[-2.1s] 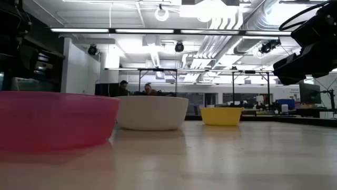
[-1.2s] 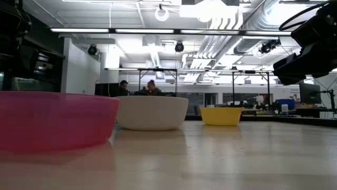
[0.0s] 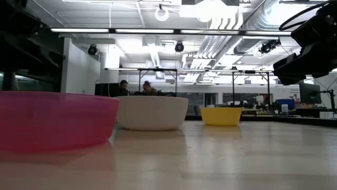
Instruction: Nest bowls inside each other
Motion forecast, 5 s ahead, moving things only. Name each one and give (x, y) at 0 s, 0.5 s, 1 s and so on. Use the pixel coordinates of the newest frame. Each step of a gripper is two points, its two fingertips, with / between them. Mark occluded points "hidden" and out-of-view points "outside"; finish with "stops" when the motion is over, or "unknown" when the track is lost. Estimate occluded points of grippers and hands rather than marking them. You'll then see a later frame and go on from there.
robot's left gripper: (63, 54)/(50, 50) (90, 38)/(83, 34) (124, 68)/(120, 67) (125, 78)/(123, 77) (127, 93)/(124, 92) (129, 97)/(126, 97) (128, 100)/(126, 99) (127, 105)/(125, 104) (128, 104)/(125, 104) (125, 104)/(122, 103) (122, 102)/(120, 101)

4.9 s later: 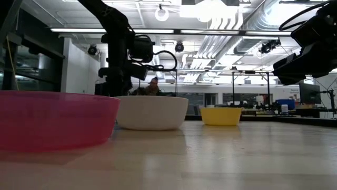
blue bowl: hidden hidden hidden hidden hidden (134, 93) (139, 87) (142, 76) (144, 82) (145, 97) (154, 104)
robot's left gripper: (122, 102)/(120, 101) (121, 101)/(121, 101) (121, 101)/(121, 101) (121, 101)/(121, 101) (122, 91)/(122, 91) (131, 77)/(131, 77) (136, 68)/(136, 68) (138, 54)/(138, 54) (137, 60)/(137, 60) (140, 75)/(140, 75) (145, 83)/(145, 83)

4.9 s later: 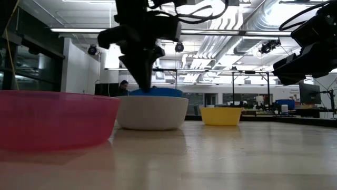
blue bowl: (155, 103) (147, 107) hidden hidden hidden hidden hidden hidden hidden hidden hidden
robot's left gripper: (149, 81)/(149, 81) (141, 86)/(141, 86) (145, 94)/(145, 94) (143, 94)/(142, 95) (145, 86)/(144, 86) (138, 69)/(137, 69) (122, 67)/(121, 66) (100, 71)/(99, 70) (95, 72)/(85, 68) (103, 79)/(94, 76) (106, 89)/(98, 87)

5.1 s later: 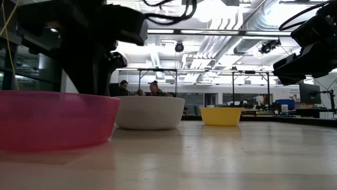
translucent pink bowl: (46, 121) (46, 121) (46, 121) (46, 121) (40, 121) (34, 120) (27, 120) (34, 98) (70, 73) (97, 58) (115, 66)
robot's left gripper: (104, 91)/(96, 90) (102, 91)/(94, 90) (98, 94)/(89, 93) (95, 94)/(92, 93) (89, 93)/(89, 93) (87, 93)/(87, 93) (80, 85)/(80, 85) (84, 75)/(84, 75) (104, 58)/(104, 58) (120, 47)/(120, 47) (130, 58)/(130, 58)

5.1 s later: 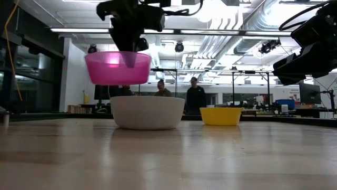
translucent pink bowl: (118, 68) (130, 74) (141, 77) (146, 83) (144, 91) (144, 100) (144, 102) (144, 102) hidden hidden hidden
robot's left gripper: (134, 59)/(134, 59) (140, 65)/(140, 65) (153, 66)/(153, 66) (158, 71)/(158, 71) (156, 79)/(156, 79) (157, 85)/(157, 85) (157, 84)/(157, 84) (157, 83)/(156, 82) (158, 84)/(155, 81) (163, 77)/(160, 75) (148, 53)/(145, 50)

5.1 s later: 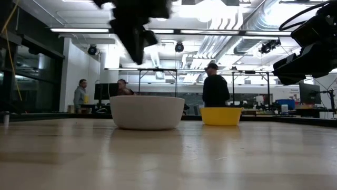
robot's left gripper: (140, 53)/(137, 50) (106, 62)/(99, 59) (78, 75)/(70, 74) (66, 73)/(57, 71) (62, 71)/(53, 69) (60, 69)/(51, 68) (59, 73)/(50, 73) (60, 73)/(51, 73) stops

